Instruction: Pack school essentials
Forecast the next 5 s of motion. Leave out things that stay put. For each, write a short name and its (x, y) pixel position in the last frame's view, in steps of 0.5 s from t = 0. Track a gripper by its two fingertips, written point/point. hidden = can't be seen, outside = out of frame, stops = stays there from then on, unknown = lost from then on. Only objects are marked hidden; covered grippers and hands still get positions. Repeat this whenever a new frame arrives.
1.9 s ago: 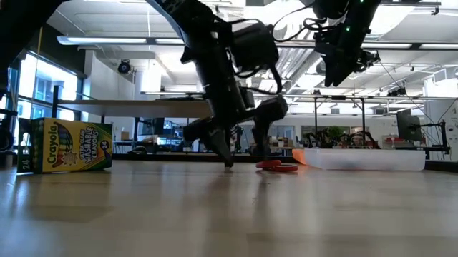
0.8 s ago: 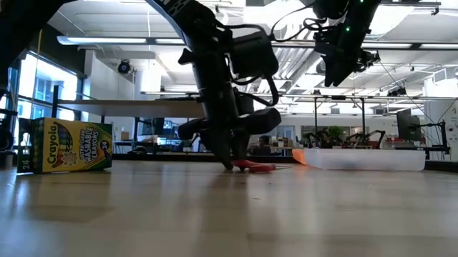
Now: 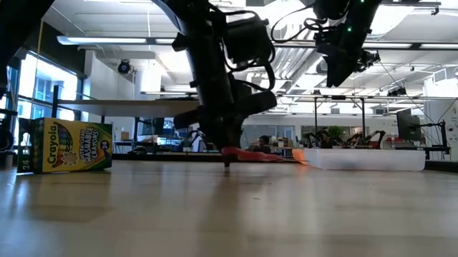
red-handled scissors: (258, 156) (258, 124) (268, 97) (279, 70) (287, 50) (290, 46) (293, 42) (295, 40) (309, 56) (337, 79) (356, 99)
robot's left gripper: (233, 158)/(233, 158) (235, 131)/(235, 130) (247, 100)/(248, 100) (257, 74)/(258, 74) (265, 60)/(265, 60) (267, 57)/(267, 57) (275, 50)/(275, 50) (274, 51)/(274, 51) (274, 52)/(280, 49) (268, 67)/(277, 60) (259, 53)/(266, 46)
robot's right gripper: (329, 87)/(336, 87) (332, 75)/(339, 76) (333, 40)/(339, 51) (328, 10)/(333, 26) (315, 19)/(323, 32) (314, 16)/(322, 30) (313, 26)/(321, 37) (313, 30)/(314, 31) (320, 39)/(320, 39) (338, 56)/(338, 56) (359, 74)/(359, 74)

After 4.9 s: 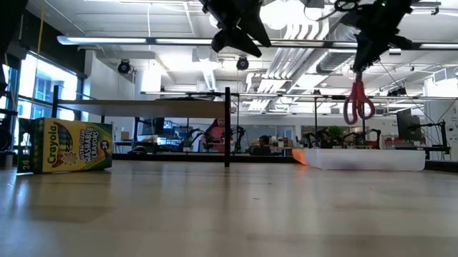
red-handled scissors: (359, 96) (343, 109) (342, 120) (341, 131) (344, 135) (347, 142) (342, 155) stops
robot's left gripper: (259, 56)/(267, 49) (257, 56)/(264, 49) (256, 56)/(263, 49) (256, 56)/(263, 49) (256, 56)/(263, 49) (257, 56)/(263, 49) (256, 56)/(263, 49) (243, 52)/(250, 45) (217, 63)/(225, 56) (170, 59)/(178, 55) (118, 51)/(126, 50)
robot's right gripper: (355, 70)/(355, 70) (356, 85)/(356, 85) (351, 102)/(351, 102) (353, 110)/(353, 110) (351, 109)/(357, 113) (364, 104)/(373, 109) (365, 86)/(373, 90) (349, 69)/(355, 74) (341, 69)/(346, 75) stops

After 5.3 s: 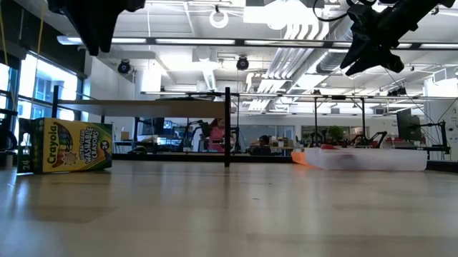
Crayola crayon box: (66, 146) (66, 146) (66, 146) (67, 146) (69, 146) (116, 118) (193, 73) (230, 43) (241, 24) (251, 4) (251, 8)
robot's left gripper: (98, 55)/(107, 53) (75, 70)/(87, 68) (77, 107)/(93, 106) (71, 128)/(88, 129) (69, 142)/(82, 142) (87, 141)/(94, 139) (189, 96)/(195, 87) (240, 35)/(242, 24) (245, 16)/(246, 6) (246, 7)/outside (245, 11)/(246, 1)
robot's right gripper: (341, 69)/(346, 75) (340, 69)/(344, 75) (340, 68)/(344, 74) (340, 68)/(344, 74) (340, 68)/(344, 74) (340, 68)/(344, 74) (335, 49)/(337, 58) (317, 13)/(317, 29) outside/(293, 10) outside/(274, 12) outside/(264, 21)

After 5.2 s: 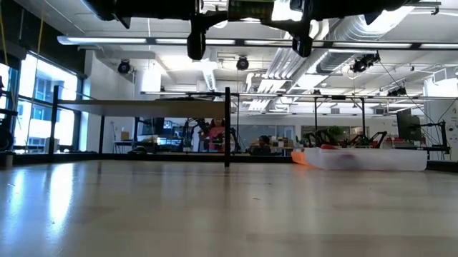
Crayola crayon box: (250, 9) (250, 12) (251, 14) (255, 16) (260, 19) (266, 22) (277, 31) (312, 56) (345, 87) (366, 86) (372, 86)
robot's left gripper: (245, 11)/(246, 1) (245, 13)/(246, 3) (244, 18)/(245, 7) (242, 28)/(245, 8) (241, 31)/(242, 9) (237, 37)/(239, 18) (237, 38)/(238, 18) (236, 43)/(237, 24) stops
robot's right gripper: outside/(261, 22) (259, 1)/(259, 18) (259, 4)/(259, 16) (258, 6)/(259, 18) (259, 17)/(260, 28) (270, 14)/(272, 24) (282, 23)/(284, 32) (314, 45)/(317, 52) (344, 76)/(350, 81) (369, 79)/(377, 84) (371, 74)/(379, 79)

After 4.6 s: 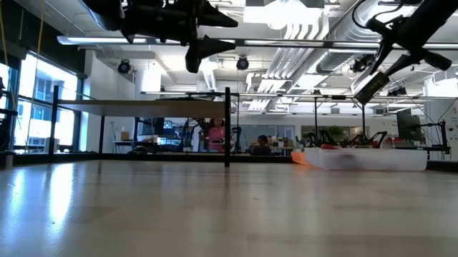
Crayola crayon box: (370, 86) (373, 86) (361, 91) (354, 92) (366, 110) (367, 126) (370, 133) (360, 144) (356, 148) stops
robot's right gripper: (370, 76)/(378, 81) (371, 74)/(379, 78) (359, 80)/(366, 85) (350, 81)/(355, 84) (359, 100)/(359, 103) (361, 119)/(360, 123) (365, 123)/(363, 127) (351, 115)/(349, 121) (339, 103)/(341, 111) (350, 102)/(352, 111) (346, 106)/(348, 111)

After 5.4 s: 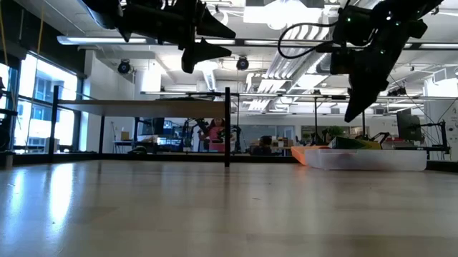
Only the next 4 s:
red-handled scissors: (342, 155) (342, 155) (342, 155) (343, 155) (343, 156) (330, 159) (313, 163) (308, 163) (323, 169)
Crayola crayon box: (356, 148) (356, 148) (356, 148) (358, 148) (360, 147) (347, 146) (330, 145) (336, 143) (359, 144)
clear plastic case with orange part: (361, 158) (361, 158) (361, 158) (363, 159) (368, 157) (359, 160) (348, 163) (351, 163) (366, 170)
robot's left gripper: (231, 52)/(235, 38) (230, 52)/(235, 38) (230, 53)/(234, 40) (227, 57)/(232, 44) (209, 61)/(214, 50) (205, 62)/(210, 51) (203, 66)/(207, 56) stops
robot's right gripper: (346, 118)/(346, 122) (350, 140)/(348, 141) (356, 154)/(354, 154) (356, 156)/(355, 156) (344, 151)/(344, 151) (333, 155)/(333, 155) (298, 154)/(298, 155) (316, 148)/(316, 148) (347, 139)/(343, 145)

